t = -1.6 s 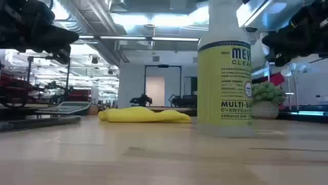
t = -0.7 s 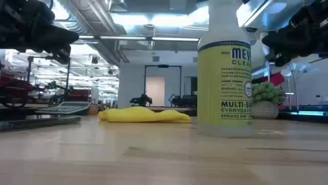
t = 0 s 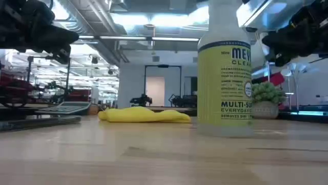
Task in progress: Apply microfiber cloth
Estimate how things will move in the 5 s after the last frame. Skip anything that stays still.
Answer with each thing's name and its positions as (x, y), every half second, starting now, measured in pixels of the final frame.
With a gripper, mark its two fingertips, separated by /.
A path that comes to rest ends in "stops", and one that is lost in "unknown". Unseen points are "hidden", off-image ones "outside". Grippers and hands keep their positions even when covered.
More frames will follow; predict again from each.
left gripper: (78, 36)/(77, 38) (78, 36)/(77, 38) (78, 36)/(77, 38) (78, 36)/(77, 38) (78, 36)/(77, 38) (78, 36)/(77, 38) (79, 36)/(77, 38) (81, 37)/(79, 40) (78, 38)/(77, 41) (78, 63)/(76, 66) (47, 95)/(42, 97)
right gripper: (262, 40)/(264, 42) (262, 40)/(264, 42) (262, 40)/(264, 42) (262, 40)/(264, 42) (262, 40)/(264, 42) (262, 40)/(264, 42) (260, 32)/(262, 35) (234, 9)/(237, 12) (155, 10)/(158, 13) (112, 79)/(113, 73) (85, 105)/(87, 92)

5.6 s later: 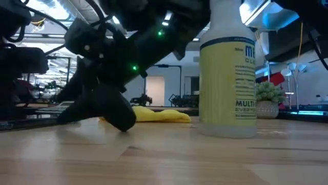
black smartphone in clear case: (35, 123) (37, 123) (39, 123) (41, 123) (46, 122) (60, 114) (66, 108) hidden hidden hidden hidden
left gripper: (22, 116)/(11, 118) (26, 115)/(14, 119) (30, 114)/(16, 119) (34, 113)/(20, 119) (40, 111)/(27, 120) (54, 105)/(39, 120) (66, 95)/(51, 110) (77, 30)/(73, 33) (136, 35)/(133, 29) (174, 29)/(167, 22) (197, 14)/(183, 12)
right gripper: (58, 121)/(56, 99) (68, 122)/(57, 99) (77, 123)/(59, 100) (84, 124)/(59, 101) (81, 124)/(56, 103) (78, 117)/(52, 101) (82, 101)/(57, 97) outside outside outside outside

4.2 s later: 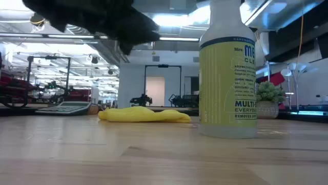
black smartphone in clear case: hidden hidden hidden hidden hidden (279, 10) (286, 15) (295, 22) (291, 19) (292, 15) (299, 10)
left gripper: (160, 38)/(157, 28) (183, 23)/(174, 18) (206, 8)/(190, 8) (219, 4)/(202, 3) (224, 6)/(211, 2) (230, 9)/(220, 0) (232, 7)/(223, 0) (233, 5)/(225, 0) (231, 11)/(224, 0) stops
right gripper: outside outside outside outside outside (265, 3)/(282, 0) (281, 4)/(291, 8) (301, 6)/(302, 18) (292, 5)/(299, 20) (289, 2)/(298, 16) outside

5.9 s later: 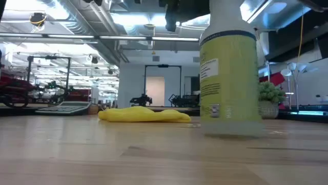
spray bottle with yellow label: (229, 63) (219, 64) (220, 65) (219, 65) (217, 65) (215, 64) (212, 65) (203, 65) (188, 65) (174, 65) (171, 65)
black smartphone in clear case: (315, 1) (300, 3) (302, 5) (279, 8) (256, 12) (237, 15) (237, 16) (242, 20) (251, 26) (260, 33) (304, 51)
left gripper: (229, 4)/(223, 0) (224, 2)/(219, 0) (223, 1)/(218, 0) (222, 1)/(217, 0) (221, 2)/(216, 0) (220, 2)/(215, 0) (219, 4)/(213, 0) (201, 6)/(192, 2) (168, 7)/(151, 7) (135, 8)/(111, 11) (117, 19)/(83, 30)
right gripper: outside outside outside outside outside (241, 8)/(246, 0) (239, 9)/(245, 1) (242, 14)/(249, 7) (248, 23)/(257, 18) (255, 32)/(266, 29) (304, 53)/(313, 49)

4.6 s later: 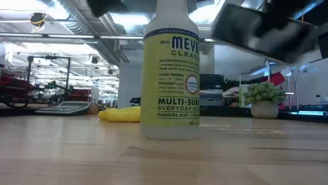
spray bottle with yellow label: (171, 65) (171, 65) (147, 64) (107, 64) (85, 64) (88, 64) (91, 64) (94, 65) stops
black smartphone in clear case: (261, 34) (315, 55) (259, 97) (286, 105) (302, 115) (300, 125) (298, 136) stops
yellow microfiber cloth: (143, 115) (143, 115) (143, 115) (143, 115) (143, 115) (143, 115) (143, 115) (143, 115) (160, 110) (236, 90) (286, 77)
left gripper: (128, 8)/(102, 12) (115, 22)/(78, 34) (78, 51)/(43, 50) (55, 42)/(37, 44) (45, 37)/(39, 41) (56, 41)/(51, 45) (67, 44)/(63, 49) (74, 44)/(70, 49) (77, 49)/(73, 53) (74, 71)/(66, 74) (217, 98)/(238, 82)
right gripper: (256, 34)/(268, 31) (316, 58)/(325, 54) (264, 90)/(274, 85) (295, 91)/(304, 86) (293, 89)/(300, 85) (243, 85)/(244, 79) (192, 80)/(188, 73) (169, 101)/(169, 96) (177, 108)/(180, 105) (252, 69)/(255, 66) outside

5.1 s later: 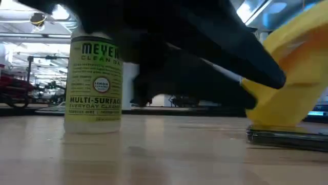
spray bottle with yellow label: (96, 65) (107, 63) (107, 65) (108, 67) stops
black smartphone in clear case: (297, 138) (299, 138) (304, 140) (309, 141) (312, 142) (312, 142) (312, 142) hidden hidden hidden (312, 142)
yellow microfiber cloth: (295, 75) (292, 85) (301, 98) (310, 111) (313, 110) (292, 90) (314, 114) (290, 103) (292, 102) (295, 101) (297, 100)
left gripper: (253, 104)/(282, 83) (254, 126)/(258, 124) (262, 128)/(265, 126) (270, 130)/(273, 128) (275, 131)/(278, 129) stops
right gripper: outside outside outside outside outside (290, 95)/(292, 90) outside (313, 113)/(315, 108) (309, 111)/(312, 106) (305, 109)/(308, 104) (302, 108)/(305, 103)

